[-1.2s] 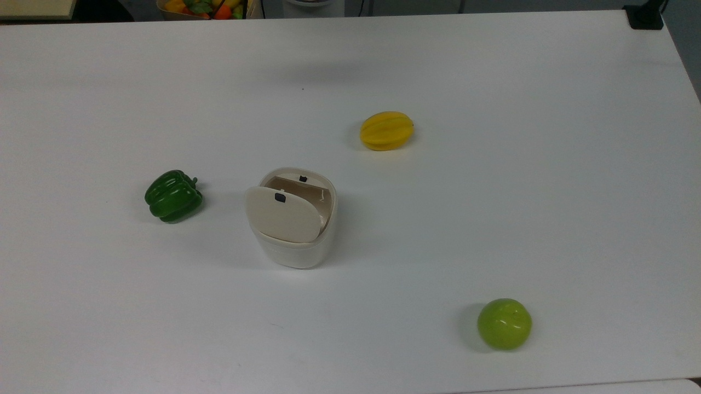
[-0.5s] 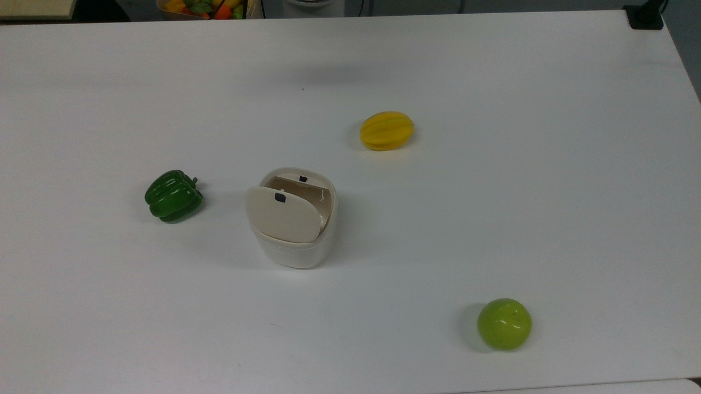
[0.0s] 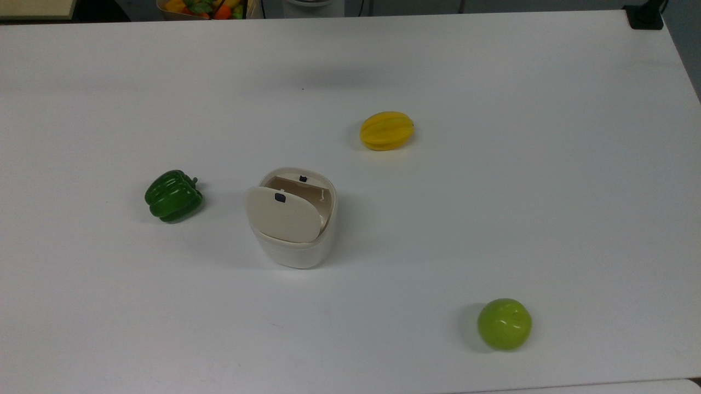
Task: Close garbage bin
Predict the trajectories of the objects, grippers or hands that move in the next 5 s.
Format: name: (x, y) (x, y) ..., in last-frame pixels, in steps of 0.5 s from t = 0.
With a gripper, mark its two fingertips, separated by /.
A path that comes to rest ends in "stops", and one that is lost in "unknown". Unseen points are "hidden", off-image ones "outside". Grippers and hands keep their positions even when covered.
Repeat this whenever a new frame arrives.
gripper: outside (231, 5)/(268, 2) (239, 15)/(255, 14) (240, 37)/(244, 36) (237, 58)/(238, 58) (233, 75)/(234, 75) (226, 109)/(227, 109) (210, 170)/(210, 170) (205, 189)/(206, 189) (230, 197)/(231, 197) (271, 207)/(271, 207)

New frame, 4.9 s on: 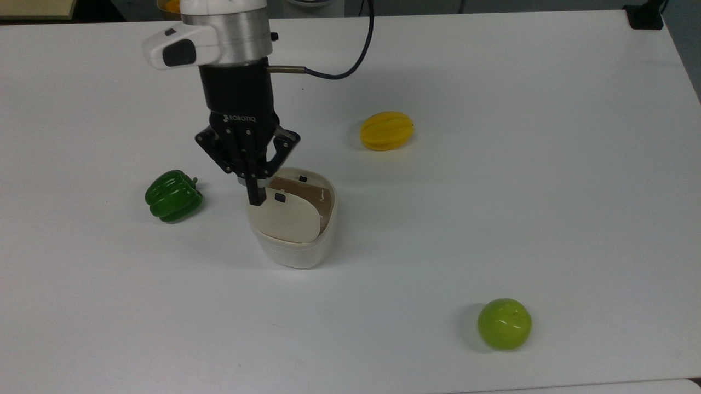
beige bin lid: (283, 214) (283, 213) (290, 206) (293, 206) (294, 204) stops
gripper: (259, 202)/(259, 202) (279, 217)/(279, 217) (290, 196)/(290, 196) (294, 195)/(294, 195) (296, 191)/(296, 192) (297, 192)/(297, 192) (295, 194)/(296, 194) (273, 179)/(274, 179) (273, 122)/(274, 122) (254, 49)/(259, 49) (250, 22)/(274, 22)

